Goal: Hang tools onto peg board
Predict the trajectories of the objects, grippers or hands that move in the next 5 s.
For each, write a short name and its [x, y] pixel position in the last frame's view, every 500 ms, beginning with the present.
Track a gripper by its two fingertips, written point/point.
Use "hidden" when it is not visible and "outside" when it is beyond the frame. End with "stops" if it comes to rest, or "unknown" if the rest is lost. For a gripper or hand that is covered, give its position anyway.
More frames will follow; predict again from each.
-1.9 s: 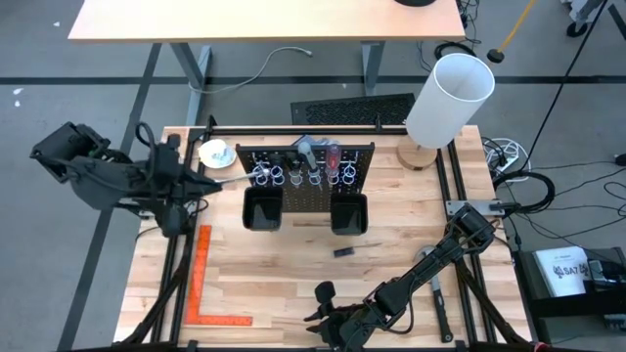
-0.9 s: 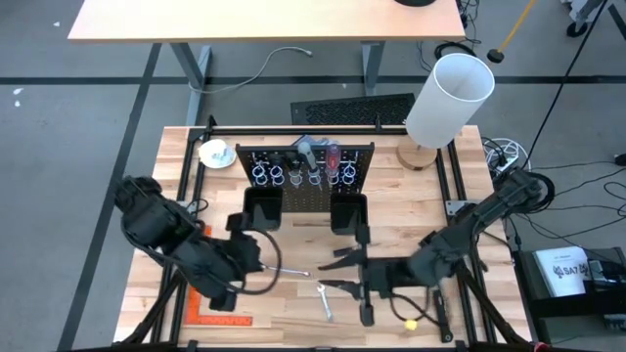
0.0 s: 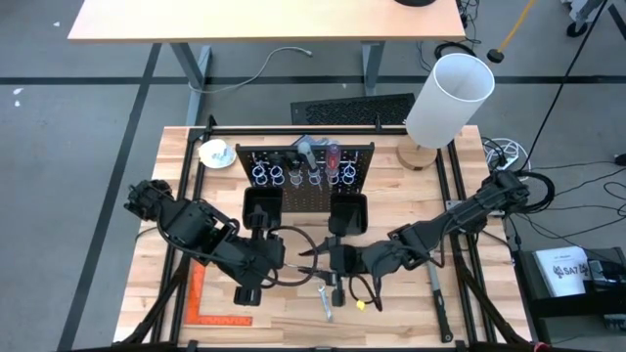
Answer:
silver combination wrench: [305, 269] [306, 270] [306, 271] [306, 270] [305, 268] [303, 263] [305, 253] [311, 243] [315, 243] [319, 243] [321, 242]
robot's left gripper: [279, 264]/[278, 265] [282, 265]/[281, 266] [284, 267]/[284, 268] [286, 269]/[286, 270] [285, 267]/[283, 274] [259, 237]/[259, 245] [250, 223]/[250, 224] [269, 245]/[269, 245] [283, 227]/[285, 247] [298, 225]/[297, 246] [315, 230]/[314, 248]
robot's right gripper: [299, 269]/[299, 256] [299, 272]/[298, 259] [299, 271]/[298, 265] [299, 270]/[299, 269] [297, 269]/[297, 268] [295, 263]/[295, 262] [295, 252]/[295, 251] [299, 242]/[299, 241] [304, 242]/[304, 241] stops

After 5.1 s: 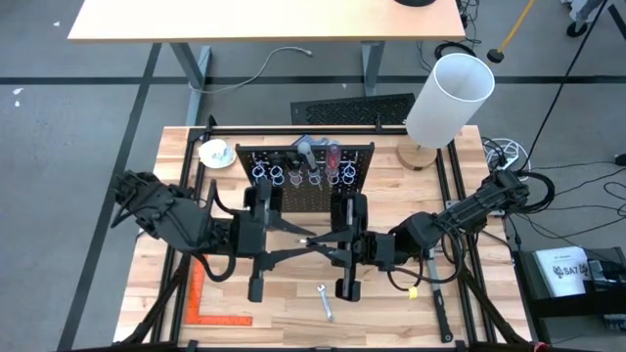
silver combination wrench: [322, 242] [322, 242] [294, 222] [266, 203] [248, 177] [254, 167] [258, 172] [261, 176] stops
robot's left gripper: [316, 233]/[315, 247] [316, 239]/[316, 242] [308, 230]/[308, 233] [275, 194]/[276, 196] [252, 169]/[252, 171] [256, 156]/[257, 158] [265, 159]/[266, 161] [265, 162]/[266, 164] [263, 160]/[268, 168] [258, 171]/[261, 182] [242, 213]/[245, 226]
robot's right gripper: [308, 241]/[308, 240] [308, 241]/[308, 240] [305, 248]/[305, 240] [294, 257]/[295, 248] [294, 260]/[294, 251] [294, 260]/[294, 251] [294, 260]/[294, 251] [294, 260]/[294, 251] [294, 260]/[294, 251] [294, 262]/[294, 253] [313, 302]/[311, 294]

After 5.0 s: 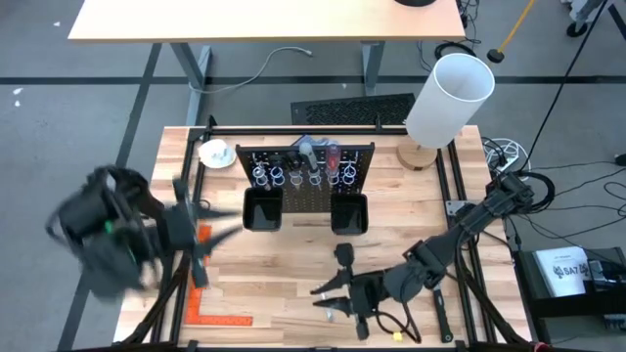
robot's left gripper: [242, 213]/[245, 226] [269, 306]/[272, 318] [269, 317]/[272, 328] [273, 311]/[276, 322] [277, 308]/[282, 319] [301, 342]/outside outside outside outside outside outside
robot's right gripper: [313, 302]/[311, 294] [323, 318]/[323, 311] [326, 306]/[328, 299] [326, 302]/[329, 296] [328, 303]/[328, 299] [328, 299]/[328, 299] [319, 305]/[319, 301] [319, 309]/[319, 296] [317, 307]/[318, 295] [317, 307]/[318, 295] [320, 313]/[321, 301]

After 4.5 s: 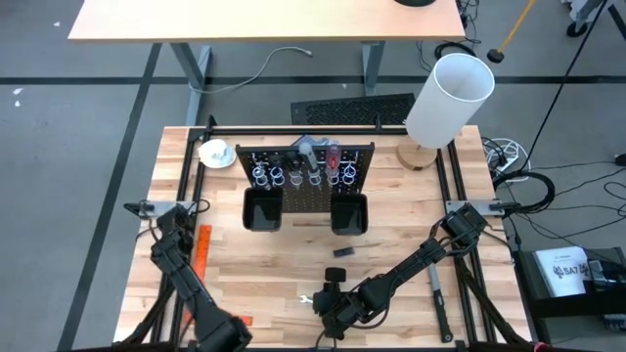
robot's left gripper: outside outside outside [275, 324]/[275, 326] [239, 277]/[239, 277] [253, 284]/[253, 285] [262, 278]/[261, 280] stops

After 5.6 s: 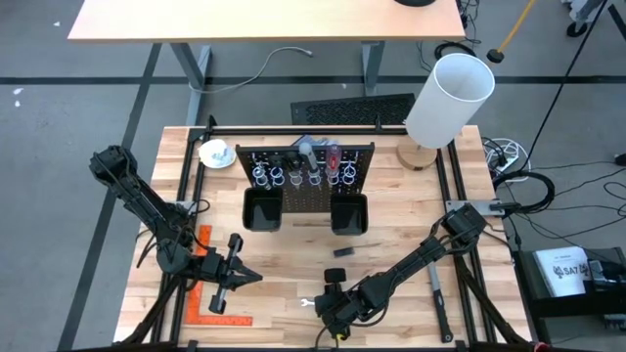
robot's left gripper: [262, 279]/[261, 280] [262, 279]/[261, 280] [259, 279]/[259, 280] [259, 293]/[259, 294] [265, 292]/[264, 294] [276, 304]/[275, 307] [286, 299]/[285, 303] [295, 297]/[295, 300] [298, 297]/[297, 307] [300, 292]/[300, 303] [305, 295]/[305, 306]
robot's right gripper: [323, 308]/[322, 297] [323, 299]/[323, 298] [322, 299]/[322, 299] [329, 304]/[328, 301] [334, 305]/[333, 293] [340, 305]/[340, 298] [339, 305]/[339, 305] stops

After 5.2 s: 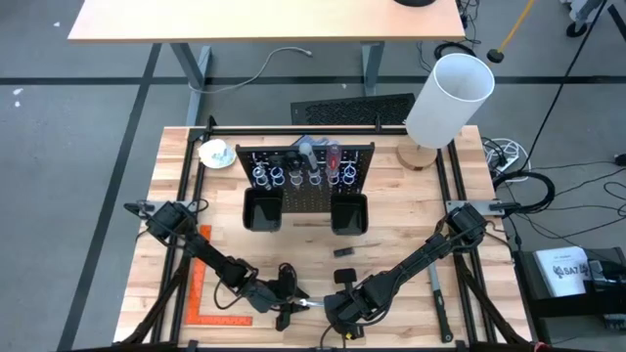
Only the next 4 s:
robot's right gripper: [338, 304]/[338, 304] [338, 304]/[338, 304] [338, 305]/[338, 305] [337, 305]/[337, 305] [329, 310]/[328, 306] [317, 309]/[316, 301] stops

